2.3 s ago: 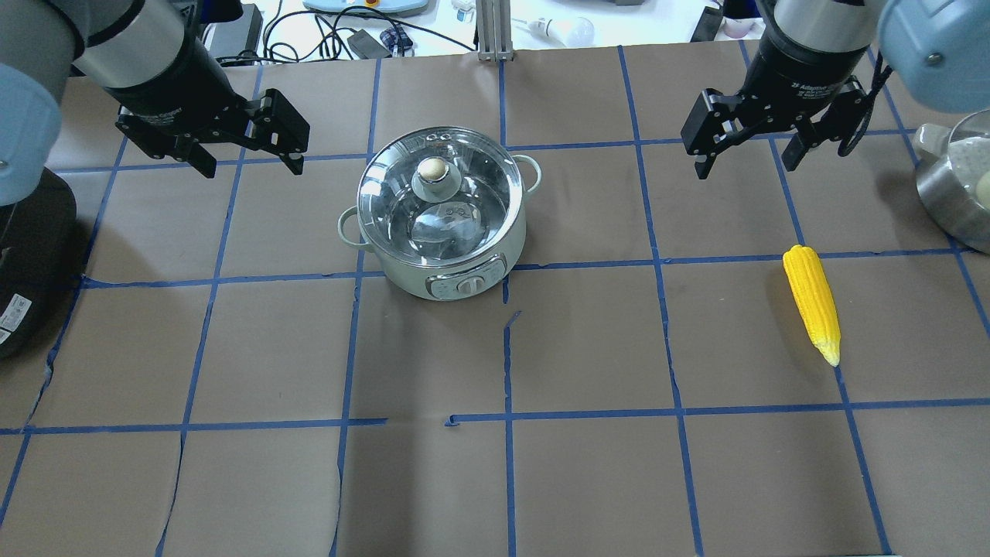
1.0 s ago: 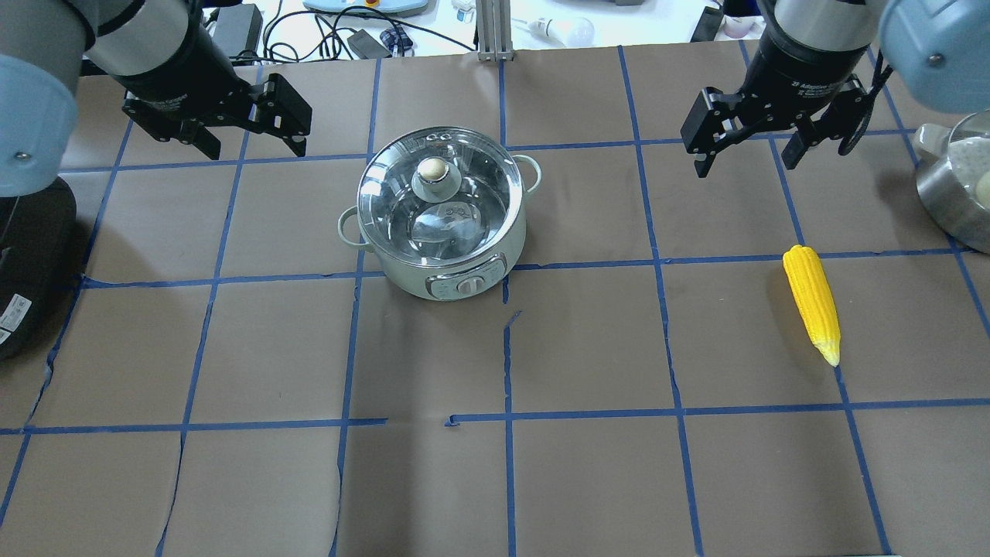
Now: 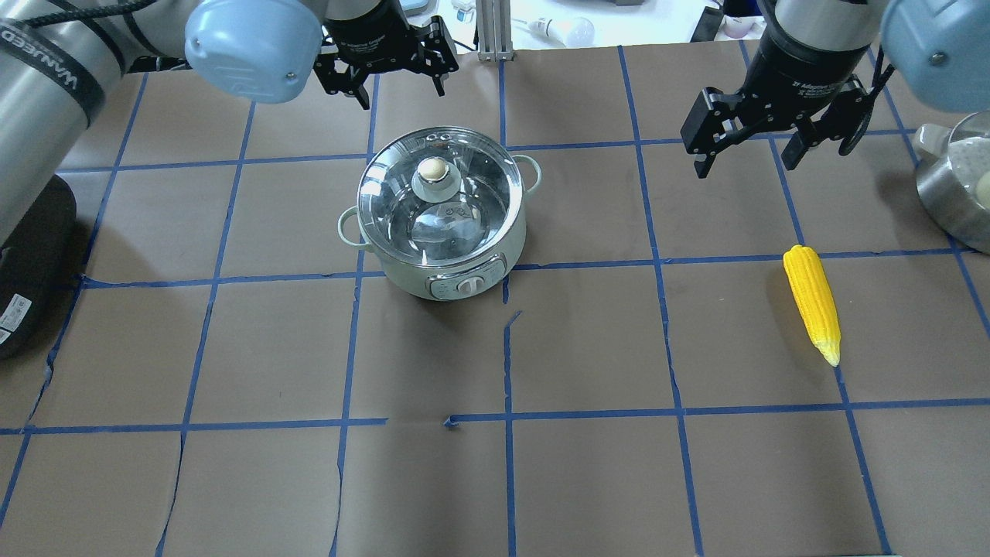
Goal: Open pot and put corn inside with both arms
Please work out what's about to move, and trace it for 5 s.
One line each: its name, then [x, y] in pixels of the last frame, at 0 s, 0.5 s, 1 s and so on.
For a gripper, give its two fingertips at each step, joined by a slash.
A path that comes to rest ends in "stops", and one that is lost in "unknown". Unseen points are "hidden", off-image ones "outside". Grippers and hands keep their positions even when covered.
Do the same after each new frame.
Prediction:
glass pot lid: [439, 195] [439, 195] [439, 195] [439, 195] [439, 195] [439, 195] [440, 191] [440, 188] [441, 184] [319, 156] [264, 190]
robot's left gripper: [368, 103]/[436, 89] [366, 99]/[436, 89] [320, 103]/[391, 95] [378, 119]/[442, 109] [400, 153]/[459, 144] [411, 163]/[468, 155] [413, 172]/[468, 165] [423, 175]/[459, 171] [410, 154]/[443, 151] [254, 133]/[289, 131] [162, 193]/[193, 189]
robot's right gripper: [703, 170]/[784, 163] [706, 170]/[787, 163] [706, 175]/[786, 169] [706, 179]/[786, 173] [706, 179]/[786, 172] [706, 180]/[786, 174] [748, 175]/[829, 170] [823, 203]/[900, 200] [823, 276]/[886, 273] [803, 298]/[861, 294] [796, 295]/[847, 291]

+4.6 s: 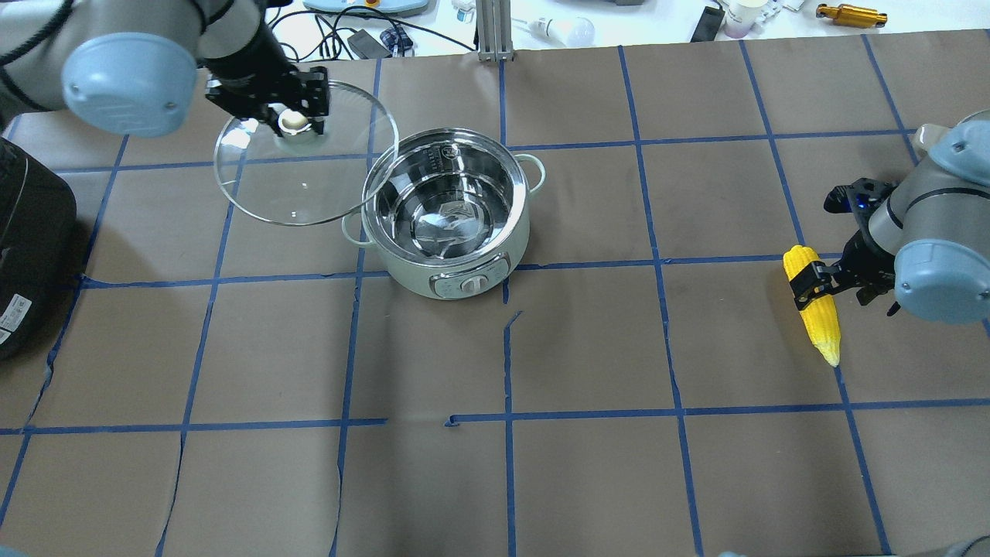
glass pot lid: [306, 153] [259, 195] [212, 236] [207, 256] [214, 263] stops
yellow corn cob: [814, 303] [821, 286] [829, 268] [741, 203] [603, 157] [511, 150] [467, 174] [454, 191] [450, 200] [442, 206] [439, 209]
robot's left gripper: [237, 137]/[271, 135] [164, 198]/[195, 195] [180, 225]/[208, 223] [185, 240]/[212, 241] [175, 240]/[216, 242] [125, 193]/[183, 195] [57, 141]/[135, 135] [145, 167]/[228, 160] [157, 180]/[240, 173] [201, 180]/[281, 175] [217, 170]/[297, 168]
robot's right gripper: [803, 298]/[860, 294] [796, 294]/[845, 290] [814, 266]/[840, 264] [749, 184]/[779, 183] [591, 123]/[615, 123] [490, 129]/[513, 127] [454, 156]/[476, 153] [445, 176]/[474, 172] [431, 166]/[490, 158] [530, 112]/[597, 110] [699, 125]/[776, 121]

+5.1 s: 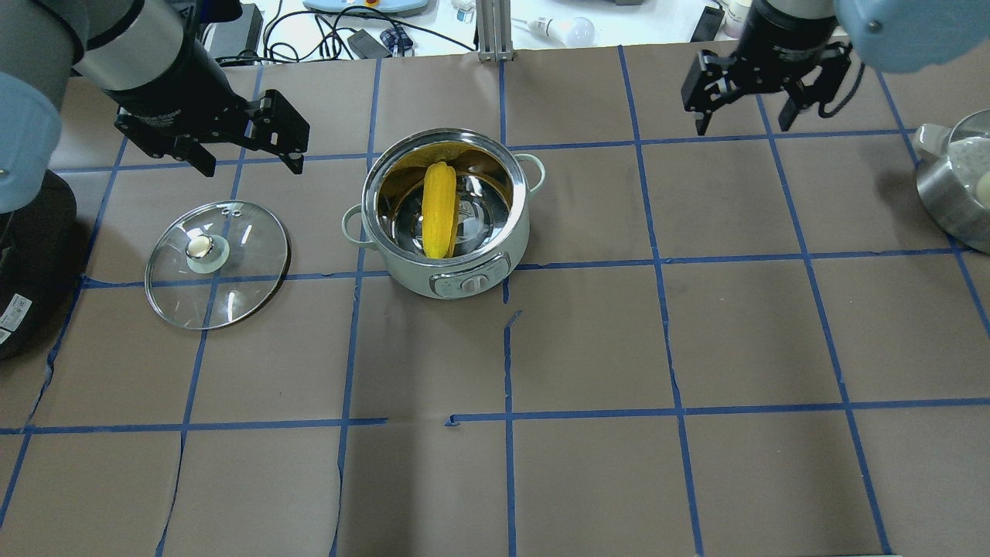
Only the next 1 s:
robot's left gripper: [217, 167]/[297, 164] [199, 128]/[282, 127] [215, 122]/[296, 119]
robot's right gripper: [718, 139]/[796, 136] [719, 172]/[802, 174] [701, 184]/[786, 182]

